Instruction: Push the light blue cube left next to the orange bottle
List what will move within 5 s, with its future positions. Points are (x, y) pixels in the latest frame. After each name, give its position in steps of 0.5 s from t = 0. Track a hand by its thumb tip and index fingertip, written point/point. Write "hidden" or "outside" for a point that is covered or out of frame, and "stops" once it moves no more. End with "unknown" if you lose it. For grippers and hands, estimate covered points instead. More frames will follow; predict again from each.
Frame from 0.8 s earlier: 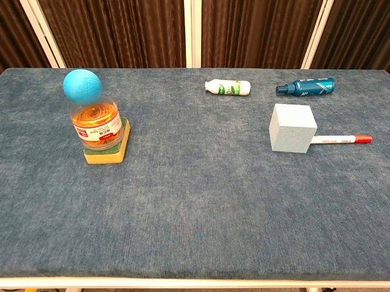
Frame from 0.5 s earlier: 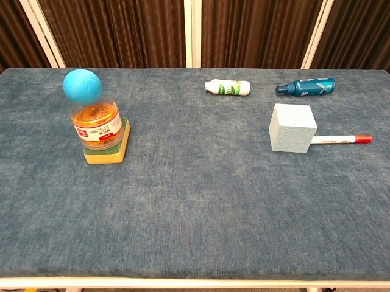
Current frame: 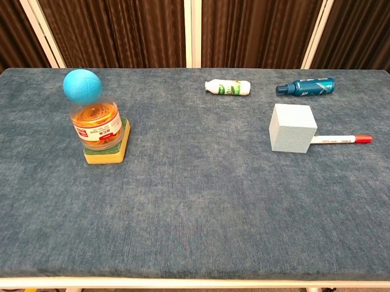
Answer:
light blue cube: (292, 128) (292, 128) (292, 128) (292, 128) (292, 128) (291, 127) (291, 127) (267, 126) (214, 130) (198, 132) (185, 134)
white marker with red cap: (339, 139) (339, 139) (339, 139) (339, 139) (339, 139) (339, 139) (350, 129) (320, 126) (263, 126) (248, 129) (237, 134)
five-fingered robot hand: outside outside outside (346, 145)/(336, 130) (342, 146)/(334, 134) (340, 145)/(334, 134) (355, 135)/(349, 125) (323, 132)/(317, 121) (266, 131)/(259, 121) (251, 134)/(245, 124) (241, 139)/(234, 129)

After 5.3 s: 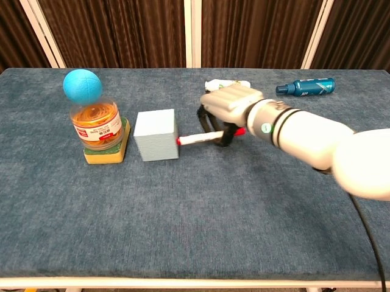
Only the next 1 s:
light blue cube: (157, 134) (143, 134) (143, 134)
white marker with red cap: (211, 136) (200, 134) (283, 130)
five-fingered robot hand: (216, 141)/(208, 131) (207, 139)/(199, 130) (286, 135)/(279, 125)

